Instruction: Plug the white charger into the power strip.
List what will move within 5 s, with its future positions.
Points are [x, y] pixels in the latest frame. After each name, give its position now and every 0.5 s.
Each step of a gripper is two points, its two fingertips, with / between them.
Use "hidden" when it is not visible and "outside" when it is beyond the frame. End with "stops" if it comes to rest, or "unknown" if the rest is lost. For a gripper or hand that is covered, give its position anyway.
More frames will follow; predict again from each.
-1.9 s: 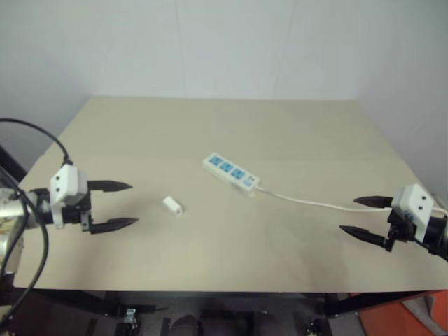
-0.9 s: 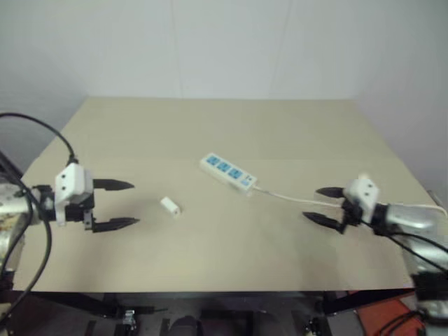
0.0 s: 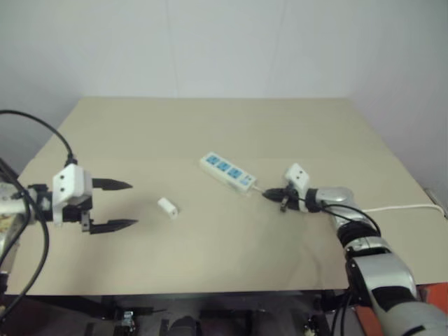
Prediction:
white power strip with blue sockets: [230, 173] [248, 191] [250, 193] [250, 193] [249, 193] [246, 195] [252, 209] [241, 221] [233, 222] stops
left gripper: [133, 187]/[139, 221] [137, 182]/[141, 216] [141, 181]/[143, 214] [141, 181]/[143, 214] [141, 181]/[143, 214] [140, 183]/[143, 216] [134, 182]/[137, 216] [134, 181]/[135, 215] [148, 171]/[144, 206] [166, 184]/[149, 213] [181, 197]/[151, 223]
right gripper: [262, 192]/[262, 195] [286, 211]/[282, 218] [287, 202]/[273, 222] [275, 197]/[259, 214] [272, 198]/[255, 214] [270, 198]/[254, 214] [277, 206]/[266, 227] [264, 212]/[261, 237] [256, 212]/[253, 237] stops

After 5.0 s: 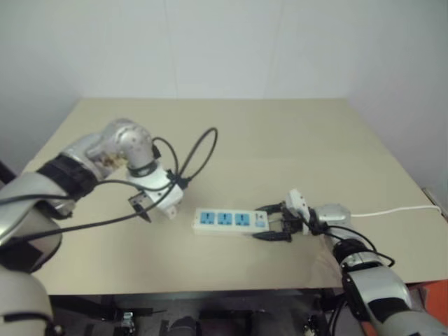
white charger: [167, 208] [167, 208] [167, 208] [167, 208] [167, 208] hidden [201, 193] [216, 192] [231, 206] [235, 210] [240, 214]
left gripper: [181, 197]/[151, 223] [186, 197]/[159, 218] [184, 200]/[160, 221] [183, 203]/[161, 224] [181, 204]/[165, 222] [183, 204]/[177, 214] [210, 188]/[205, 198] [225, 175]/[225, 183] [240, 191]/[240, 200] [245, 196]/[245, 205] [249, 200]/[249, 210]

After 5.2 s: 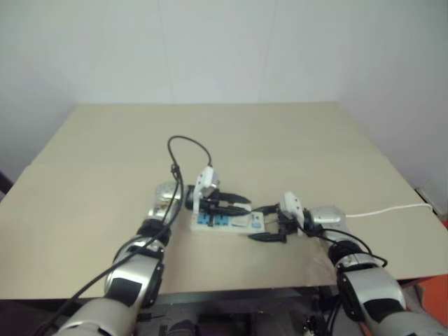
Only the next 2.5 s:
left gripper: [251, 202]/[251, 212] [249, 205]/[249, 216] [250, 209]/[250, 220] [242, 212]/[242, 232] [217, 205]/[218, 232] [177, 196]/[181, 224]
right gripper: [251, 211]/[247, 236] [250, 211]/[247, 237] [251, 213]/[248, 239] [249, 215]/[247, 239] [255, 214]/[253, 240] [264, 214]/[264, 241]

